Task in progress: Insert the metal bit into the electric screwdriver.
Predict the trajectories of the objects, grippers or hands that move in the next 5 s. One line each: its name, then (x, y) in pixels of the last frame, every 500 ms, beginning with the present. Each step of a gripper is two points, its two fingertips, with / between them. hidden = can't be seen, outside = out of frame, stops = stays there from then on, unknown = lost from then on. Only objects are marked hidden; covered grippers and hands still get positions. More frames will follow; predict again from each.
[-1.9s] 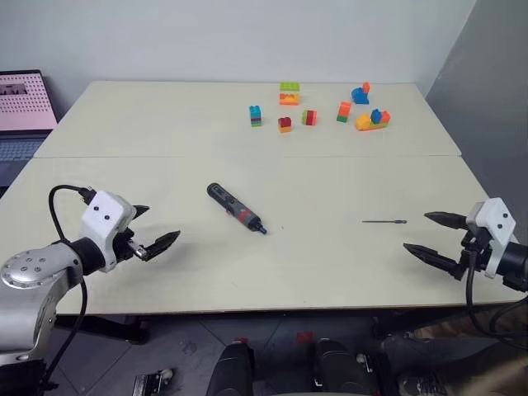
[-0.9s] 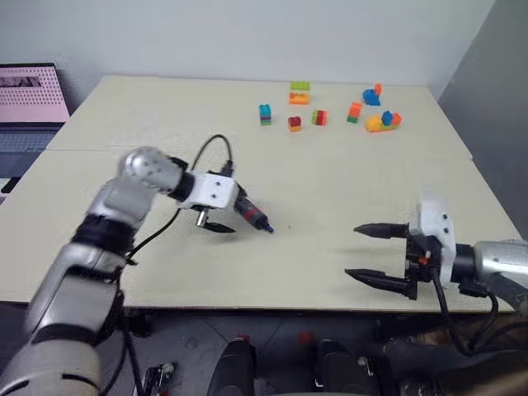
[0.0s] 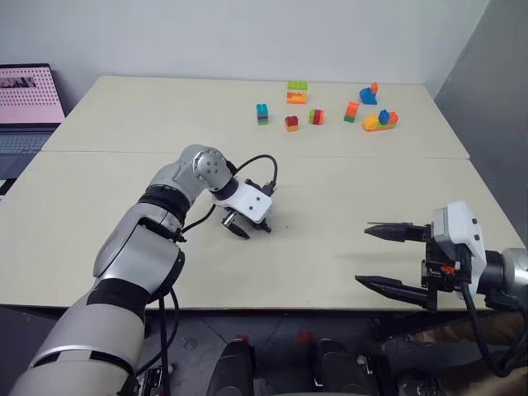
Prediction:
electric screwdriver: (238, 208) (243, 195) (249, 179) (271, 181) (282, 199) (284, 203) (284, 204) (284, 204) (283, 201) (281, 196) (278, 191)
metal bit: (385, 221) (385, 221) (385, 221) (385, 221) (385, 221) (385, 221) (385, 221) (385, 225) (367, 196) (316, 134) (287, 105)
left gripper: (266, 221)/(250, 238) (268, 198)/(259, 214) (272, 169)/(271, 184) (283, 154)/(293, 167) (281, 172)/(298, 181) (285, 176)/(301, 188) (287, 178)/(301, 191) (287, 178)/(301, 191) (286, 176)/(301, 187) (283, 169)/(298, 178) (278, 164)/(294, 172)
right gripper: (364, 231)/(355, 277) (366, 229)/(356, 276) (368, 227)/(358, 274) (365, 210)/(355, 258) (356, 205)/(347, 249) (373, 200)/(368, 235) (381, 210)/(379, 231) (382, 221)/(381, 229) (364, 193)/(364, 197) (314, 134)/(314, 138) (286, 106)/(285, 109)

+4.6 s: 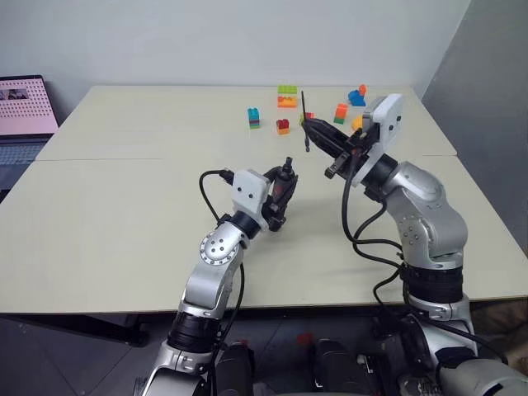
metal bit: (305, 121) (283, 101) (279, 115) (282, 110) (285, 105) (284, 108) (280, 120) (276, 125) stops
left gripper: (282, 167)/(298, 176) (276, 163)/(293, 171) (275, 163)/(292, 171) (271, 164)/(288, 172) stops
right gripper: (304, 122)/(303, 125) (282, 101)/(280, 105) (279, 115)/(276, 118) (281, 108)/(279, 111) (284, 104)/(282, 107) (284, 106)/(281, 109) (280, 120)/(276, 123) (276, 124)/(273, 128) stops

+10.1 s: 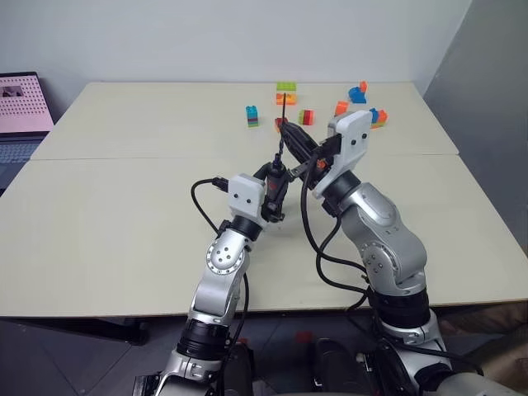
right gripper: (284, 123)/(280, 126) (278, 121)/(275, 125) (278, 121)/(275, 125) (278, 122)/(275, 125) (280, 124)/(276, 127) (281, 126)/(278, 129) (281, 130)/(278, 133) (281, 136)/(278, 140) (280, 142)/(278, 146) (280, 141)/(277, 145) (284, 131)/(282, 135)

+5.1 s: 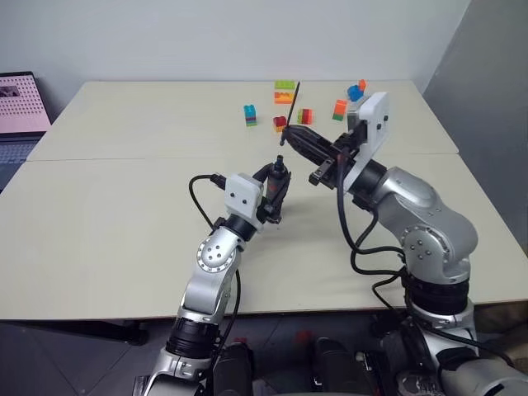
electric screwdriver: (276, 191) (286, 202) (299, 215) (296, 215) (294, 214) (290, 211) stops
metal bit: (290, 114) (304, 133) (317, 155) (317, 157) (314, 158) (306, 156) (301, 158) (297, 159) (296, 161) (291, 163) (295, 166)
left gripper: (273, 164)/(291, 172) (286, 176)/(303, 188) (303, 191)/(318, 205) (300, 190)/(314, 205) (298, 190)/(311, 205) (293, 186)/(306, 201) (291, 186)/(304, 201) stops
right gripper: (285, 129)/(283, 133) (298, 147)/(296, 151) (311, 168)/(310, 172) (311, 168)/(310, 172) (308, 168)/(308, 172) (301, 165)/(301, 169) (297, 168)/(297, 172) (293, 169)/(293, 173) (293, 170)/(293, 174) (289, 173)/(289, 176) (291, 178)/(292, 185)

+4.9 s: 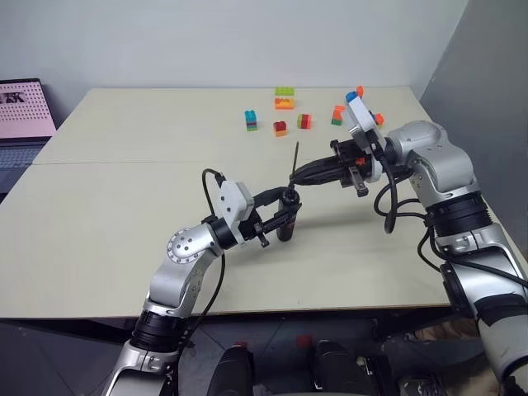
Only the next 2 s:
electric screwdriver: (287, 215) (288, 209) (282, 199) (271, 203) (271, 201)
metal bit: (295, 166) (300, 162) (314, 167) (324, 214) (326, 219)
left gripper: (289, 190)/(302, 204) (292, 185)/(303, 199) (292, 181)/(298, 195) (287, 202)/(282, 216) (287, 163)/(280, 194)
right gripper: (290, 177)/(290, 181) (308, 168)/(311, 188) (352, 153)/(352, 192) (386, 183)/(382, 225) (384, 189)/(380, 232)

